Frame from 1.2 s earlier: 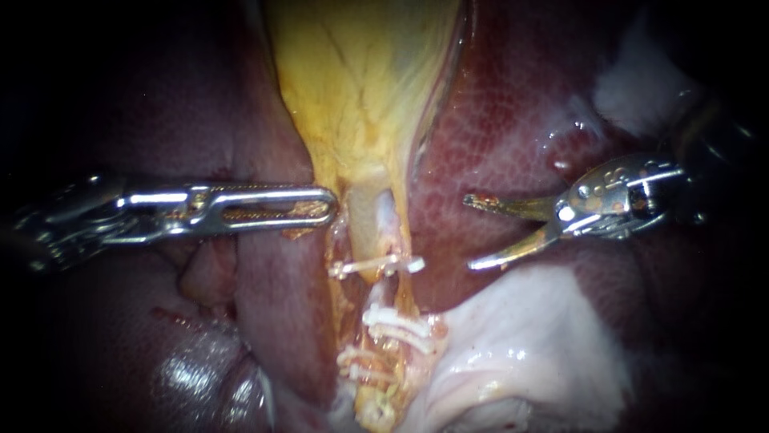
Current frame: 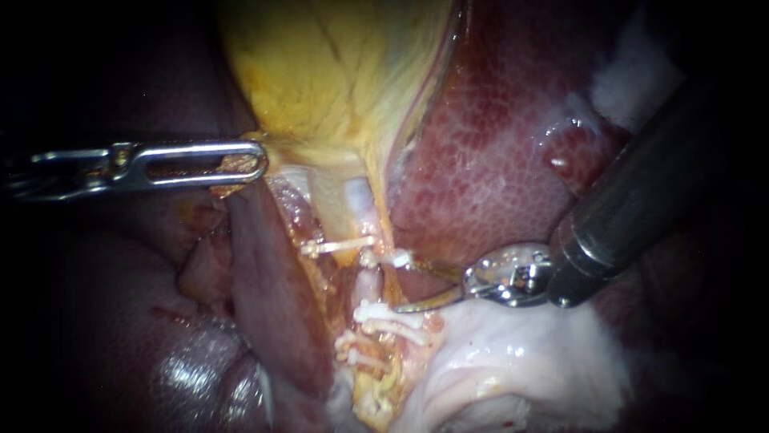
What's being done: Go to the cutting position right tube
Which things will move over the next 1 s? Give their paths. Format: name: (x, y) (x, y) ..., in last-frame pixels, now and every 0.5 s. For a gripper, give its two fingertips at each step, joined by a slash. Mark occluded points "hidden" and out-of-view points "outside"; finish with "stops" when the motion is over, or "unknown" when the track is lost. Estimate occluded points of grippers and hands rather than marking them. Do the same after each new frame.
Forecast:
right gripper: (398, 260)/(396, 309) (381, 271)/(372, 317) (367, 280)/(351, 324)

